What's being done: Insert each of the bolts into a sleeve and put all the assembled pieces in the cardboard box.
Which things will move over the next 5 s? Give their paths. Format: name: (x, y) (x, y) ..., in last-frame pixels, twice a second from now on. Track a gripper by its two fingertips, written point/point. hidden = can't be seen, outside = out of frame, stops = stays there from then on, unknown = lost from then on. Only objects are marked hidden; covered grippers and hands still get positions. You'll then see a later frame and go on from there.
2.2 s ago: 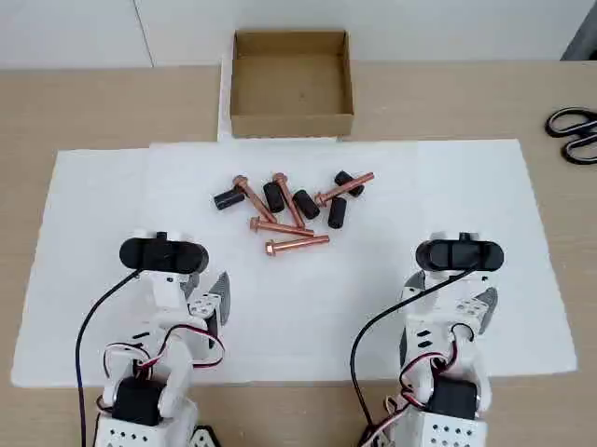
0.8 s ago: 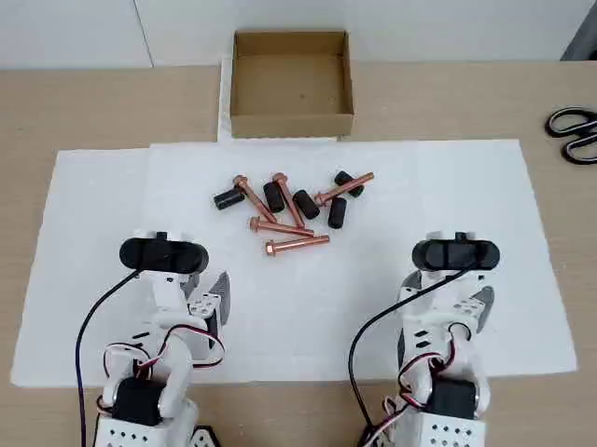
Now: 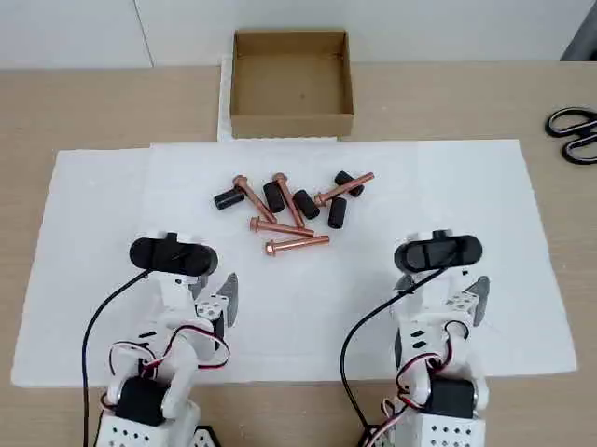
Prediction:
black sleeve: (337, 212) (337, 212) (337, 212) (337, 212) (337, 212) (337, 212) (339, 213) (344, 213) (349, 214) (357, 215) (357, 213)
left gripper: (204, 273)/(234, 273) (200, 264)/(230, 262) (193, 260)/(223, 258) stops
right gripper: (409, 273)/(486, 276) (425, 227)/(516, 230) (369, 190)/(433, 199) (329, 182)/(384, 195) (313, 205)/(363, 212) (314, 214)/(355, 218) (320, 216)/(353, 219) (329, 215)/(356, 218) (338, 214)/(359, 217) (345, 211)/(367, 217) (346, 209)/(368, 214)

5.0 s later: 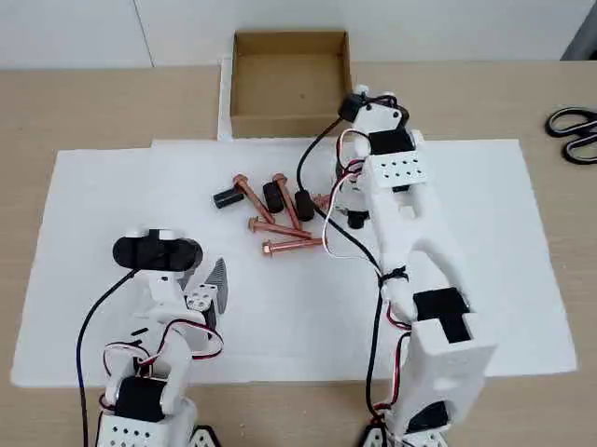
black sleeve: (357, 213) (391, 221) (388, 218) (415, 207) (423, 209) (424, 210) (424, 210) (424, 210) (423, 212) stops
left gripper: (192, 260)/(222, 258) (164, 249)/(196, 246) (141, 218)/(178, 216) (210, 197)/(247, 192) (260, 246)/(294, 231) (273, 260)/(296, 251) (273, 257)/(305, 242) (276, 267)/(308, 253) (278, 265)/(308, 253) (278, 260)/(309, 248) (279, 255)/(310, 242)
right gripper: (346, 209)/(368, 214) (379, 216)/(401, 222) (377, 213)/(399, 220) (404, 200)/(425, 208) (412, 203)/(433, 210) (413, 203)/(434, 210) (413, 203)/(434, 210) (413, 204)/(434, 211) (412, 205)/(433, 213) stops

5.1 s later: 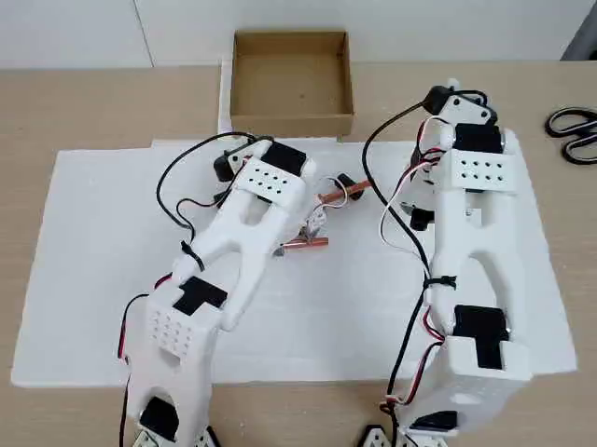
black sleeve: (422, 216) (422, 216) (422, 216) (422, 216) (422, 216) (422, 216) (422, 216) (422, 216) (435, 214) (444, 212) (443, 211)
copper bolt: (296, 244) (296, 239) (296, 240) (296, 250) (296, 257) (294, 253) (293, 249) stops
left gripper: (279, 254)/(310, 241) (276, 249)/(309, 236) (277, 250)/(309, 237) (283, 258)/(307, 248) (287, 264)/(305, 256) (284, 251)/(303, 246) (281, 225)/(303, 226) (280, 235)/(301, 255) (279, 246)/(299, 273) (277, 244)/(295, 270) (276, 245)/(292, 269)
right gripper: (410, 210)/(432, 217) (410, 210)/(432, 217) (410, 210)/(432, 217) (410, 210)/(432, 217) (410, 210)/(432, 217) (410, 210)/(432, 217) (410, 210)/(432, 217) (410, 210)/(432, 217) (424, 207)/(445, 215) (433, 205)/(455, 213) (433, 204)/(454, 212)

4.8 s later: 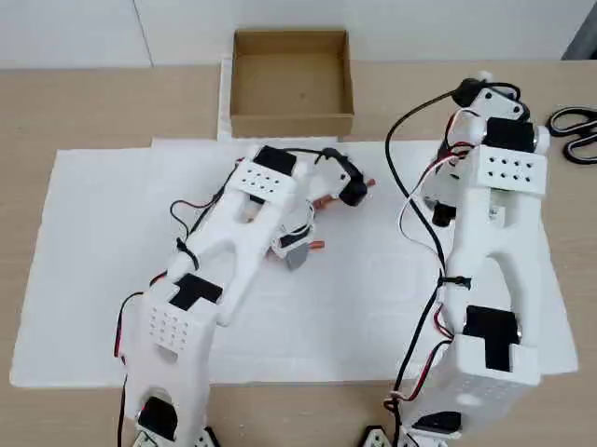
black sleeve: (444, 211) (444, 210) (444, 209) (444, 209) (444, 209) (444, 209) (444, 209) (451, 207) (480, 203) stops
copper bolt: (292, 247) (289, 246) hidden hidden hidden (273, 249) stops
left gripper: (276, 245)/(292, 270) (274, 242)/(285, 260) (278, 234)/(288, 251) (277, 232)/(285, 250) (269, 236)/(271, 253) (263, 238)/(261, 255) (264, 226)/(265, 244) (254, 179)/(262, 196) (233, 161)/(263, 152) (247, 225)/(302, 198) (251, 254)/(314, 223)
right gripper: (434, 204)/(455, 212) (433, 203)/(455, 211) (434, 202)/(455, 210) (434, 202)/(455, 210) (434, 202)/(455, 210) (434, 202)/(455, 210) (434, 202)/(455, 210) (441, 201)/(462, 209) (470, 195)/(491, 205) stops

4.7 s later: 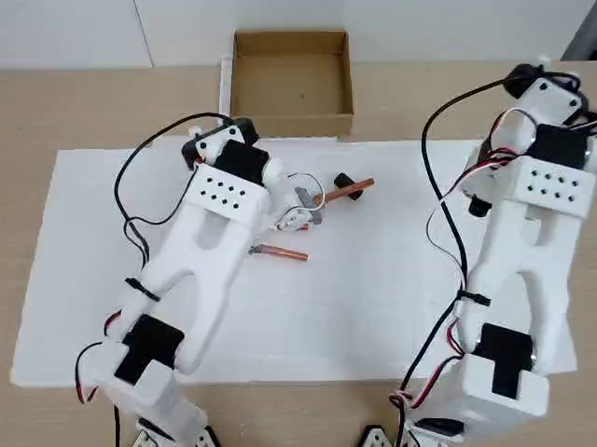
black sleeve: (481, 202) (480, 204) (478, 207) (476, 207) (474, 207) (474, 207) (474, 207) (474, 207) (474, 207) (473, 206) (469, 205)
copper bolt: (343, 192) (343, 192) (343, 192) (343, 192) (343, 192) (343, 192) (343, 192) (343, 192) (343, 192) (344, 202) (344, 210)
left gripper: (252, 251)/(320, 222) (250, 255)/(311, 224) (247, 259)/(302, 225) (255, 258)/(308, 225) (264, 254)/(313, 229) (259, 256)/(298, 238) (252, 260)/(288, 242) (250, 263)/(285, 245) (252, 263)/(285, 247) (253, 263)/(272, 255) (262, 251)/(275, 248)
right gripper: (471, 195)/(493, 204) (470, 197)/(491, 206) (468, 199)/(489, 208) (466, 200)/(487, 209) (465, 199)/(485, 209) (465, 199)/(485, 209) (465, 199)/(485, 209) (465, 199)/(485, 209) (465, 199)/(485, 209) (463, 199)/(484, 208) (459, 197)/(480, 207)

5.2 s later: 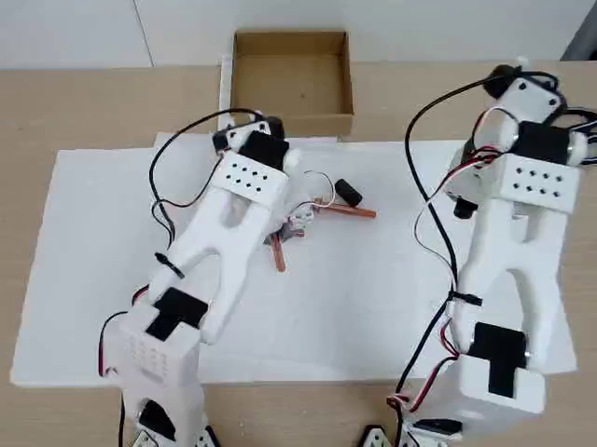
copper bolt: (277, 244) (248, 199) (242, 223) (242, 252) (242, 251) (242, 250) (237, 244) (229, 240) (224, 254) (219, 268) (216, 277)
left gripper: (268, 243)/(282, 239) (240, 194)/(255, 194) (236, 216)/(250, 218) (238, 246)/(251, 250) (238, 245)/(251, 249) (237, 245)/(250, 250) (233, 237)/(246, 242) (226, 232)/(239, 237) (221, 245)/(234, 251) (216, 259)/(229, 264) (214, 267)/(226, 273)
right gripper: (457, 197)/(478, 206) (448, 169)/(471, 176) (438, 193)/(462, 199) (437, 195)/(460, 201) (437, 195)/(460, 201) (437, 195)/(460, 201) (437, 195)/(460, 201) (435, 194)/(458, 201) (431, 194)/(454, 200) (427, 194)/(450, 200) (424, 194)/(448, 199)

